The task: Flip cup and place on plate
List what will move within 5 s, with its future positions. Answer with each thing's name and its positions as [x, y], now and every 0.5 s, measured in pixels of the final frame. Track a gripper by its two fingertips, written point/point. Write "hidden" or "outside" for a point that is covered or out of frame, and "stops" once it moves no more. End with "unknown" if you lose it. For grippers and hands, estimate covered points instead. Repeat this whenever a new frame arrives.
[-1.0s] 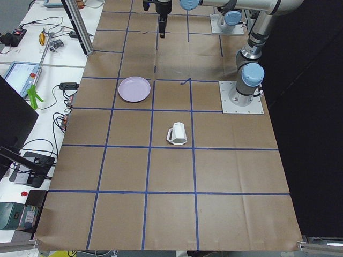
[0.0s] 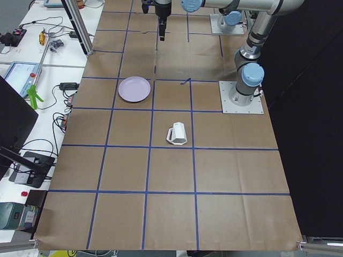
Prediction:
white faceted cup: [177, 134] [177, 134] [177, 134] [177, 134] [177, 134] [177, 134] [177, 134] [177, 134] [177, 134] [177, 134] [176, 127]
black robot gripper: [162, 41]/[162, 36] [166, 68]/[166, 63] [171, 95]/[171, 89] [178, 123]/[178, 116] [186, 150]/[184, 143] [185, 136]/[184, 141] [181, 129]/[181, 140] [180, 129]/[179, 140] [179, 129]/[179, 139] [178, 131]/[178, 135] [176, 123]/[176, 126]

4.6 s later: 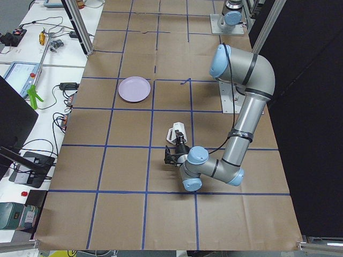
white faceted cup: [177, 134] [175, 126] [174, 119] [165, 107] [141, 84] [130, 66] [128, 72] [130, 78] [131, 83] stops
black robot gripper: [177, 131]/[177, 134] [176, 122]/[176, 124] [175, 113]/[175, 116] [166, 101]/[166, 103] [140, 80]/[140, 79] [132, 60]/[132, 59] [130, 68]/[130, 66] [130, 74]/[131, 71] [131, 79]/[131, 76] [138, 71]/[138, 67] [148, 57]/[148, 52]

